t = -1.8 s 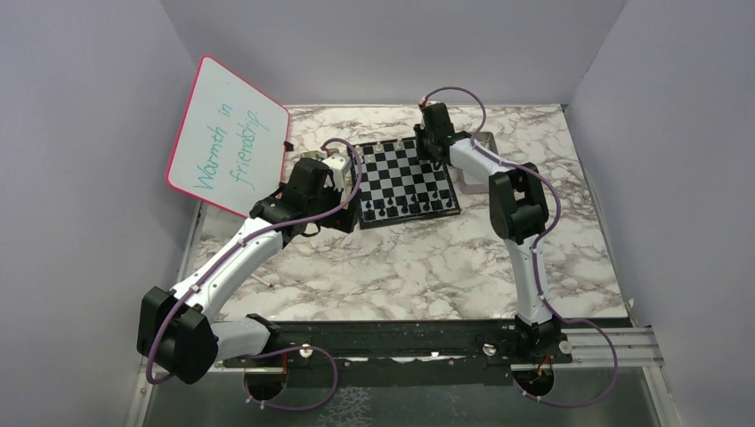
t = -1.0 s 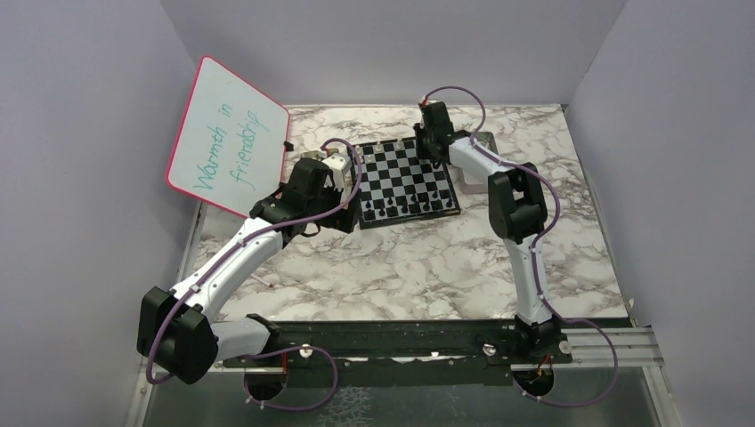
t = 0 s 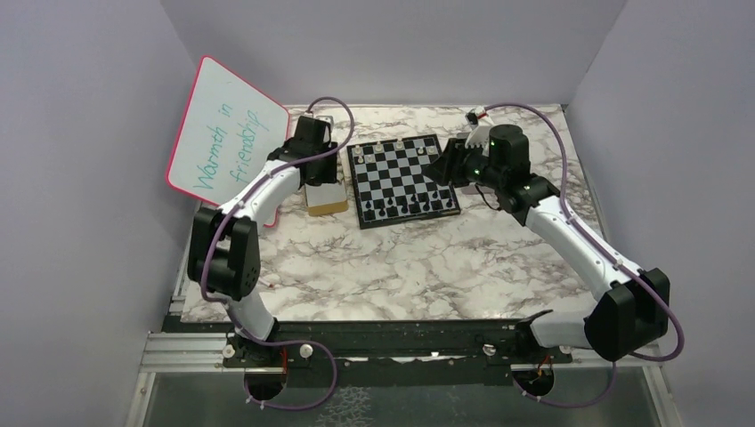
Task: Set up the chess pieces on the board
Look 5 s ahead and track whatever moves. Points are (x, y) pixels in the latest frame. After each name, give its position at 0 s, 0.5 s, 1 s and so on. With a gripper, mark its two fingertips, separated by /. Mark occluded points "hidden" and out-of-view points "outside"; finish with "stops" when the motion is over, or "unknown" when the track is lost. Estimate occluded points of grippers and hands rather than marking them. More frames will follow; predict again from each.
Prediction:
white chess piece: hidden (327, 175) (327, 175) (327, 175) (331, 174) (343, 172) (355, 170) (363, 166) stops
robot's left gripper: (319, 176)/(333, 177) (316, 164)/(326, 165) (316, 163)/(326, 165) (319, 171)/(325, 173) (322, 172)/(324, 172) (331, 149)/(333, 149) (353, 169)/(355, 168) (367, 170)/(368, 169) stops
robot's right gripper: (424, 170)/(435, 168) (423, 173)/(433, 170) (424, 174)/(433, 172) (423, 175)/(433, 172) (424, 177)/(434, 175) (427, 188)/(438, 186) (411, 194)/(423, 190) (375, 177)/(388, 168) (363, 176)/(376, 168) stops

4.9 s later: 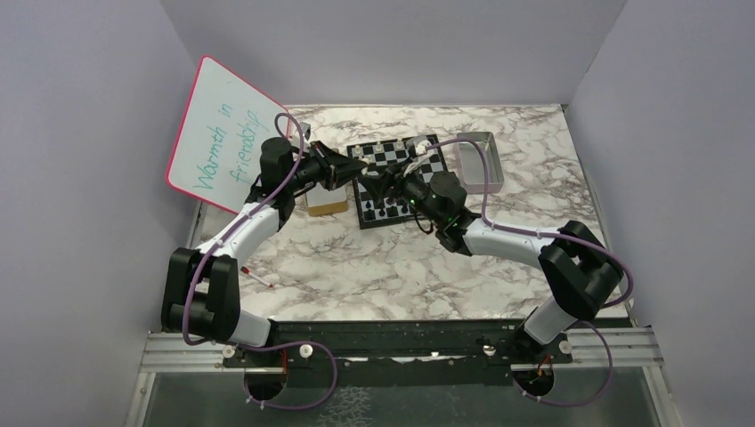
white chess piece: (368, 164) (368, 166) (367, 167) (365, 167) (363, 165) (367, 165) hidden hidden hidden hidden (400, 173)
robot's left gripper: (367, 165)/(367, 164) (367, 168)/(367, 166) (365, 168)/(365, 167) (364, 167)/(364, 166) (362, 164)/(362, 163) (363, 179)/(366, 169) (349, 180)/(358, 179) (340, 201)/(351, 208) stops
robot's right gripper: (358, 177)/(374, 167) (358, 172)/(375, 163) (357, 172)/(373, 163) (356, 171)/(367, 164) (360, 167)/(363, 165) (372, 167)/(375, 165) (404, 149)/(407, 148) (407, 166)/(411, 165) (399, 173)/(402, 172) stops

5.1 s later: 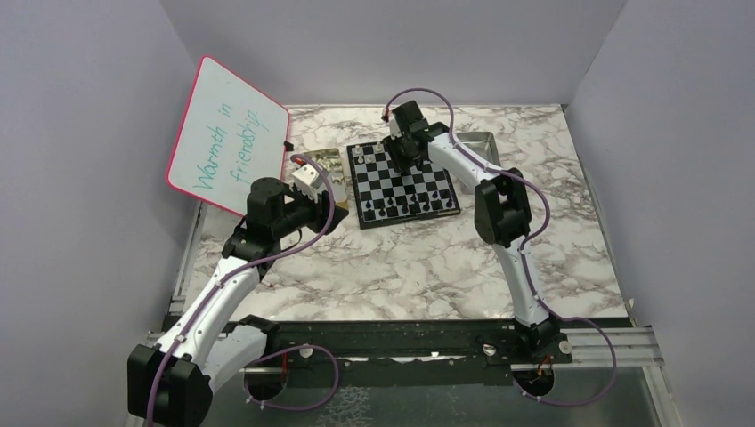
robot's right gripper: (394, 171)/(403, 166) (395, 161)/(402, 158) (397, 162)/(401, 160) (395, 158)/(397, 157) (388, 133)/(391, 132) (386, 139)/(388, 138) (384, 136)/(386, 134) (384, 140)/(386, 139) stops

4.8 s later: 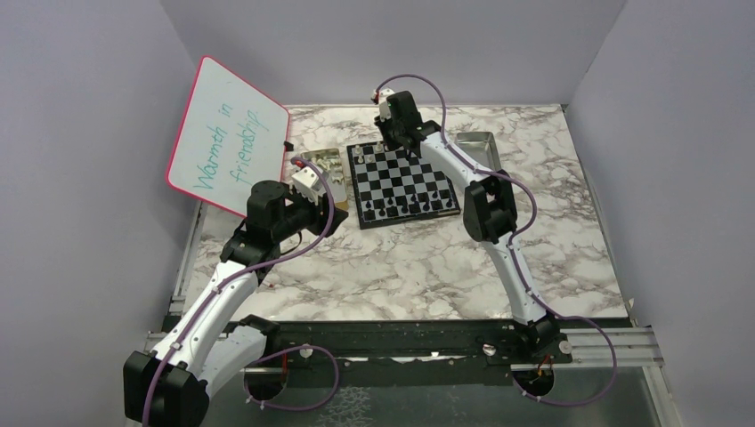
robot's left gripper: (335, 203)/(348, 213) (335, 203)/(348, 213) (335, 204)/(348, 213) (334, 204)/(348, 213) (330, 202)/(346, 211) (327, 187)/(344, 191) (326, 170)/(337, 172) (324, 169)/(330, 171) (331, 173)/(337, 180) stops
robot's right gripper: (384, 143)/(388, 140) (384, 146)/(390, 142) (385, 143)/(389, 140) (384, 143)/(389, 140) (381, 144)/(392, 137) (391, 136)/(414, 126) (408, 166)/(434, 155) (408, 167)/(433, 156) (408, 167)/(434, 155) (412, 163)/(438, 151) (414, 163)/(441, 151)

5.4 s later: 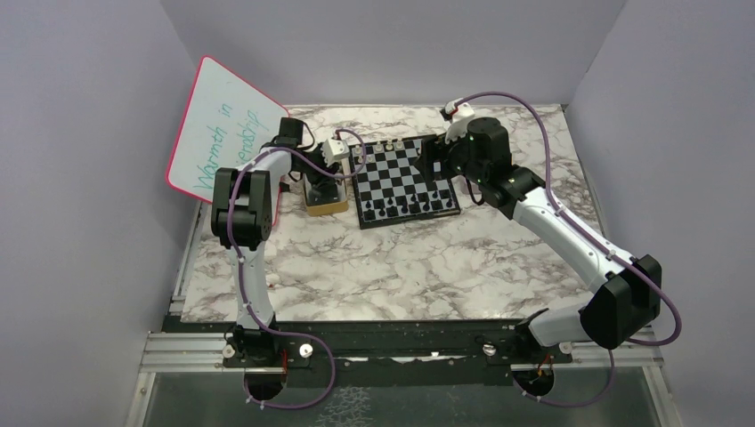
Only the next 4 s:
white chess piece: hidden hidden (335, 180) (339, 170) (351, 166) (366, 174) (372, 177) stops
robot's left gripper: (333, 172)/(336, 182) (335, 177)/(336, 179) (332, 181)/(333, 184) (333, 164)/(335, 166) (347, 159)/(349, 161) (370, 173)/(371, 176) stops
robot's right gripper: (415, 163)/(441, 151) (415, 164)/(441, 152) (411, 167)/(437, 157) (402, 172)/(425, 165) (384, 166)/(394, 165) (371, 169)/(376, 169) (371, 173)/(375, 173) stops

